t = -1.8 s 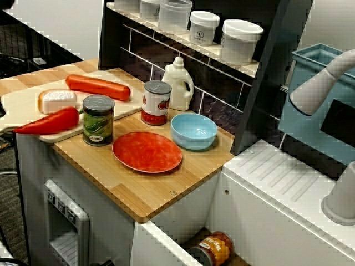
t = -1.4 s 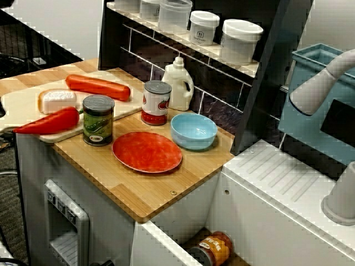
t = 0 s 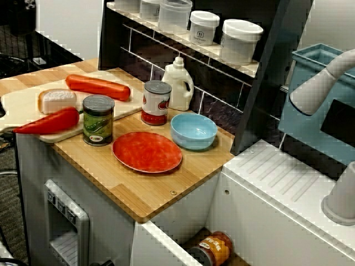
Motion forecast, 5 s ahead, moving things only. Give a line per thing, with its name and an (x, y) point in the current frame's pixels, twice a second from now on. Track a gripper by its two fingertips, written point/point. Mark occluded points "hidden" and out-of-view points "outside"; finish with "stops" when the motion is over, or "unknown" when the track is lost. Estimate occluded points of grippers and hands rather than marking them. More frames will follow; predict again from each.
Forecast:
black robot gripper: (2, 22)/(23, 33) (15, 13)/(38, 25) (22, 12)/(45, 25) (20, 21)/(44, 34) (20, 22)/(44, 35) (23, 35)/(48, 47) (31, 61)/(56, 74) (39, 74)/(62, 88) (42, 80)/(64, 95) (41, 83)/(63, 99) (41, 87)/(62, 103)

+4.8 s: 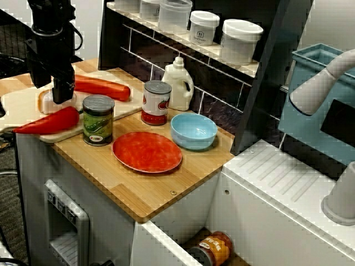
white and orange toy sushi: (57, 101) (56, 99) (58, 96) (57, 95) (56, 94) (56, 91) (53, 81) (54, 72) (58, 64) (63, 61) (67, 58)
black robot gripper: (41, 86)/(62, 102) (41, 88)/(62, 103) (36, 90)/(58, 105) (35, 89)/(58, 104) (35, 89)/(58, 104) (38, 91)/(57, 100) (35, 81)/(54, 90) (35, 71)/(53, 80) (40, 64)/(57, 73) (46, 62)/(62, 70) (52, 59)/(67, 67)

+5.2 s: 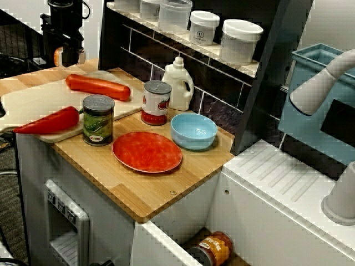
white and orange toy sushi: (69, 57) (69, 59) (68, 62) (65, 65) (62, 68) stops
black robot gripper: (54, 58)/(69, 65) (54, 60)/(69, 67) (54, 60)/(70, 68) (53, 58)/(71, 66) (52, 57)/(72, 64) (54, 54)/(74, 62) (55, 49)/(75, 58) (55, 49)/(73, 58) (57, 50)/(70, 60) (62, 50)/(72, 61) (67, 54)/(74, 65)

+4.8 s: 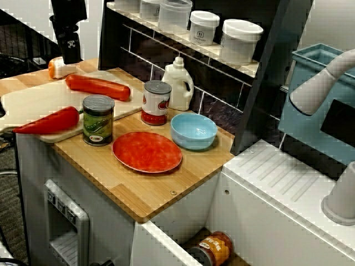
red toy sausage: (98, 88) (98, 88) (98, 88) (98, 88) (98, 88) (98, 88) (98, 87) (98, 86) (95, 83) (89, 71) (83, 62)
black robot gripper: (65, 51)/(73, 63) (68, 58)/(75, 70) (74, 65)/(81, 77) (82, 66)/(87, 78) (88, 70)/(93, 82) (92, 77)/(97, 88) (95, 83)/(99, 94) (95, 86)/(99, 94) (92, 81)/(95, 89) (86, 71)/(88, 78) (79, 61)/(82, 68)

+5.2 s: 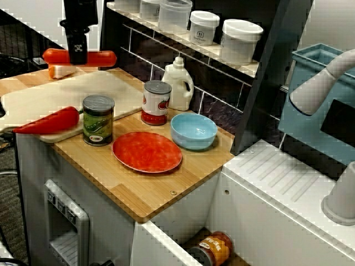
red toy sausage: (80, 58) (69, 58) (62, 60) (65, 66) (84, 78) (110, 80) (135, 73) (152, 68) (152, 74) (156, 88) (165, 102)
black robot gripper: (76, 57)/(79, 64) (63, 57)/(66, 64) (56, 60)/(58, 67) (59, 67)/(62, 75) (78, 79)/(81, 88) (103, 81)/(107, 89) (129, 75)/(134, 83) (147, 71)/(152, 78) (147, 77)/(152, 84) (151, 91)/(157, 98) (160, 104)/(167, 112)

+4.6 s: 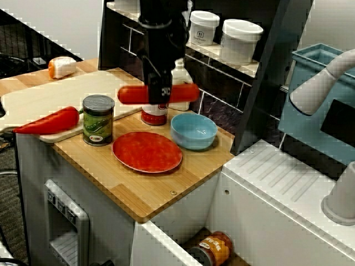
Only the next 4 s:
red toy sausage: (159, 94) (167, 104) (175, 107) (178, 107) (178, 112) (178, 123) (183, 122) stops
black robot gripper: (153, 96)/(159, 104) (162, 106)/(169, 114) (170, 110)/(177, 117) (173, 110)/(181, 117) (173, 115)/(181, 122) (166, 108)/(181, 126) (160, 105)/(175, 124) (143, 87)/(157, 105) (132, 76)/(147, 93)

